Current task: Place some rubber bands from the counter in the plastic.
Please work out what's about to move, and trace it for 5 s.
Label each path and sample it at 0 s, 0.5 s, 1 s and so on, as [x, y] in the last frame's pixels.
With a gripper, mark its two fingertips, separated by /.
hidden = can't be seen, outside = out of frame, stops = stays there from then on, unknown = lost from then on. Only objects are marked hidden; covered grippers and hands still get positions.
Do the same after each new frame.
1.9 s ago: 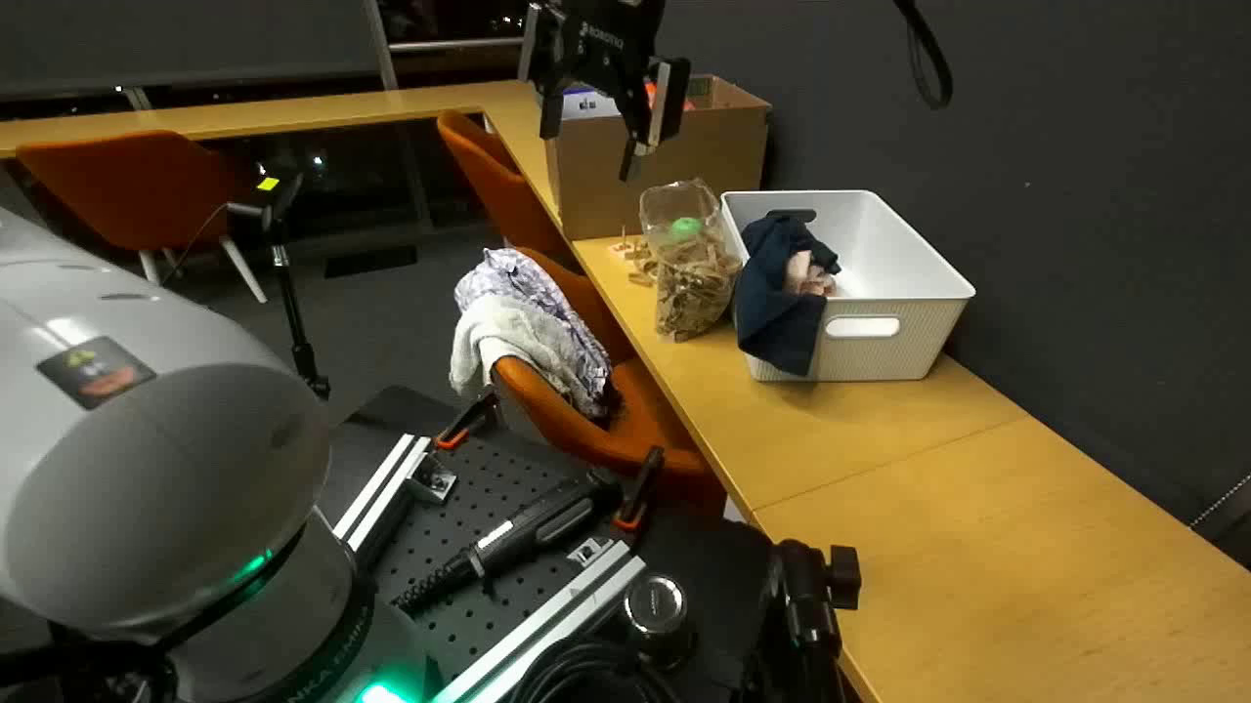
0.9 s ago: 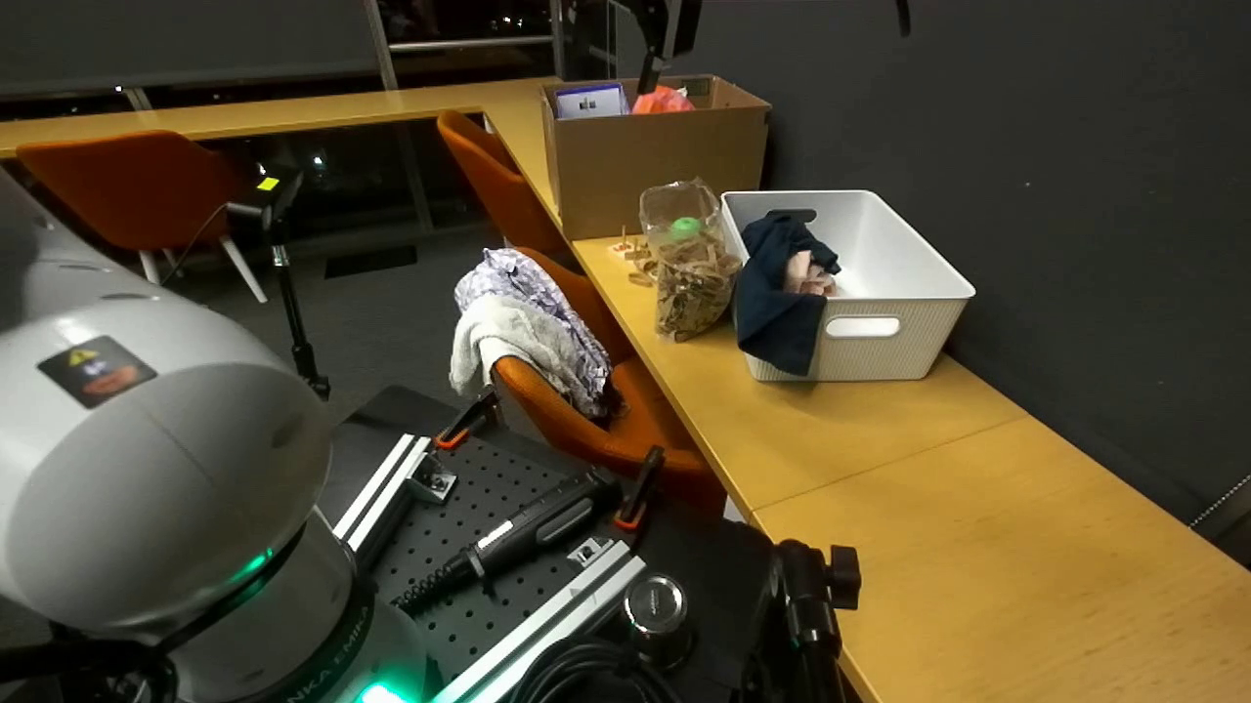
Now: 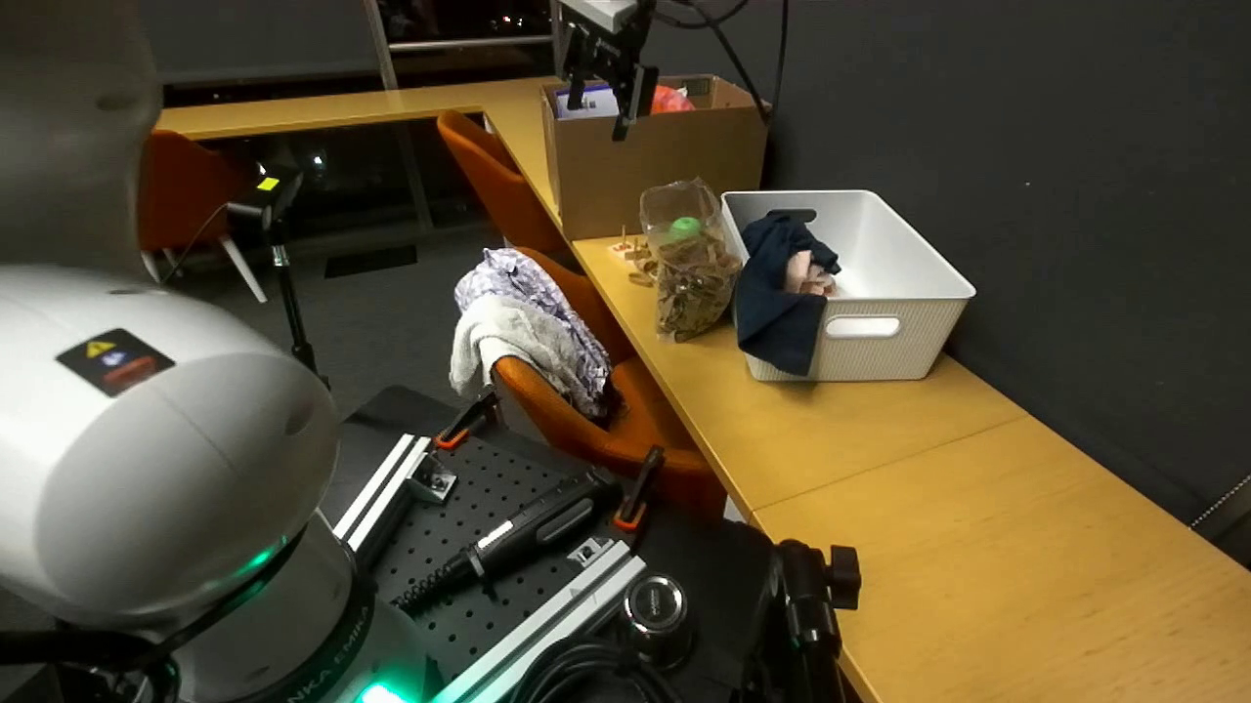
gripper: [617, 140]/[576, 112] [626, 186]/[591, 160] [633, 203]/[598, 183] [636, 207]/[600, 188] [642, 212]/[606, 196] [624, 232]/[593, 218] [647, 234]/[615, 223] stops

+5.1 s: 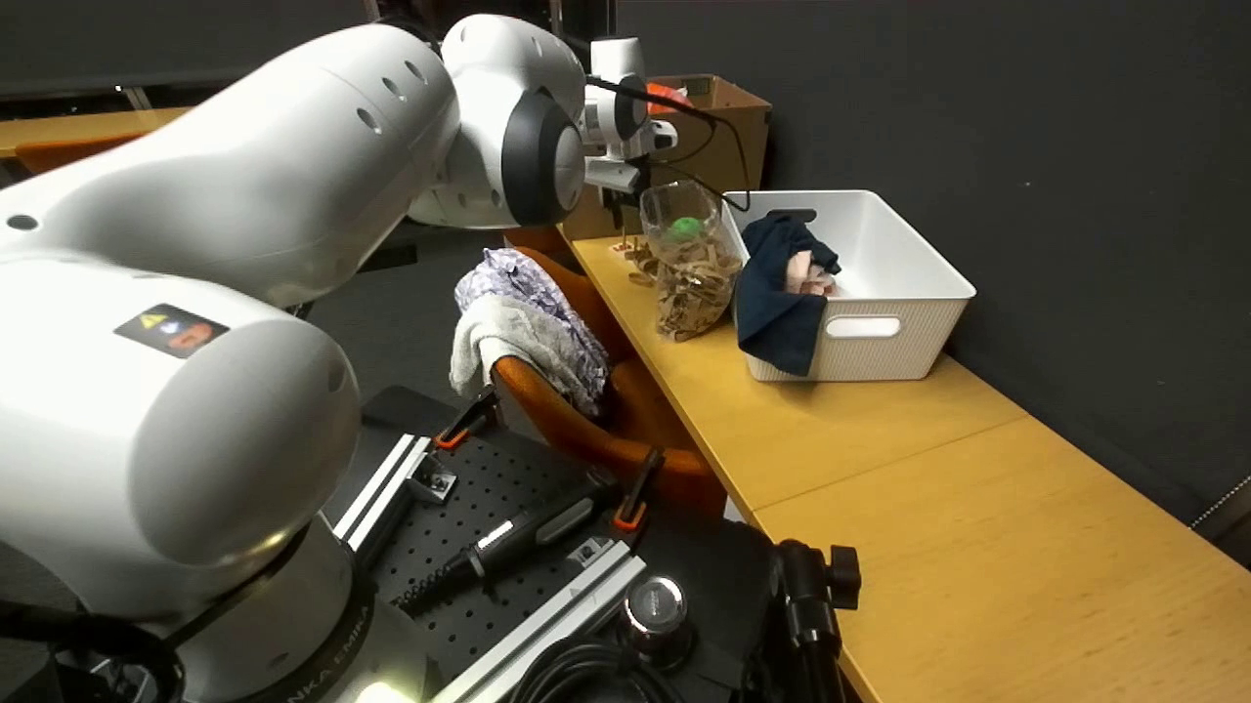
tan rubber bands: [643, 262] [643, 262] [643, 262] [643, 262] [643, 262] [643, 262] [644, 263] [645, 260] [647, 235] [643, 203] [628, 182]
gripper: [655, 237]/[621, 228] [652, 237]/[617, 229] [651, 236]/[614, 230] [655, 248]/[618, 241] [665, 265]/[629, 257] [661, 263]/[628, 255] [650, 265]/[637, 261] [645, 263]/[644, 262] [648, 242]/[647, 241] [647, 206]/[646, 206] [629, 183]/[628, 183]

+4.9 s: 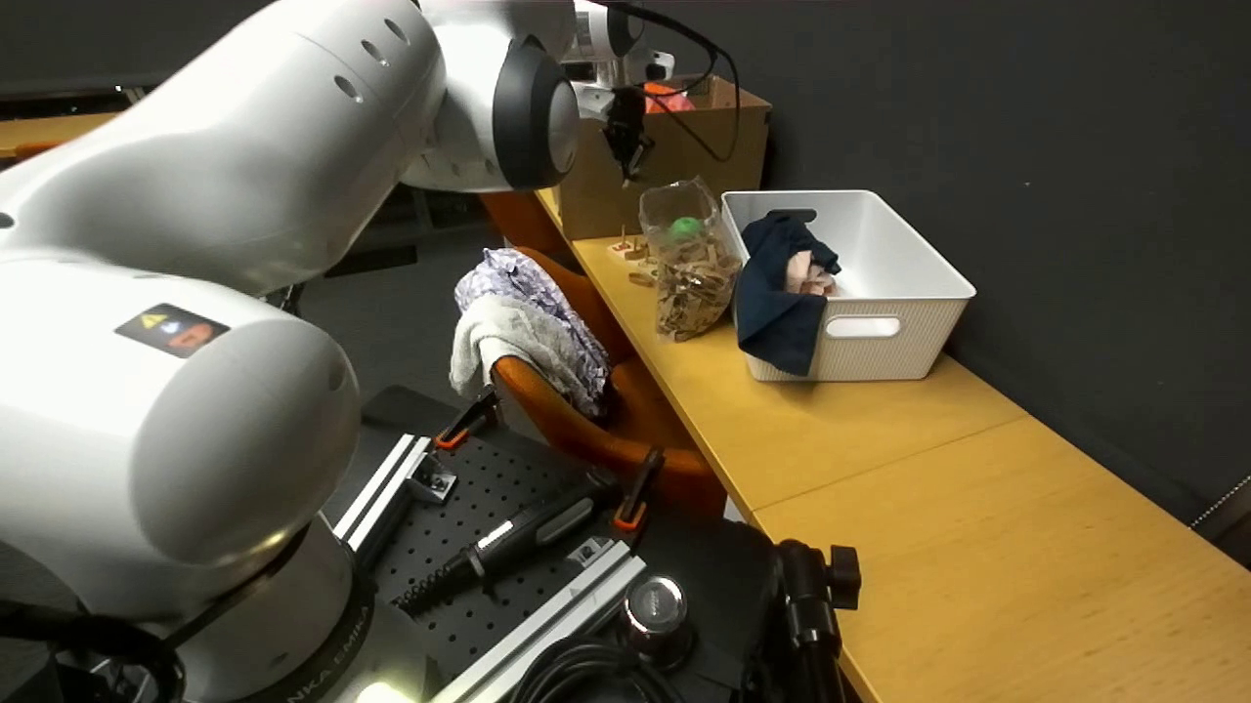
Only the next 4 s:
tan rubber bands: [631, 182] [609, 181] [604, 178] [613, 175] [622, 172] [636, 171] [659, 172] [670, 181] [677, 198]
gripper: [633, 185]/[631, 184] [613, 186]/[613, 186] [608, 181]/[608, 181] [610, 177]/[611, 177] [617, 172]/[618, 172] [632, 173]/[633, 173] [655, 174]/[657, 174] [666, 183]/[668, 183] [673, 195]/[676, 196]

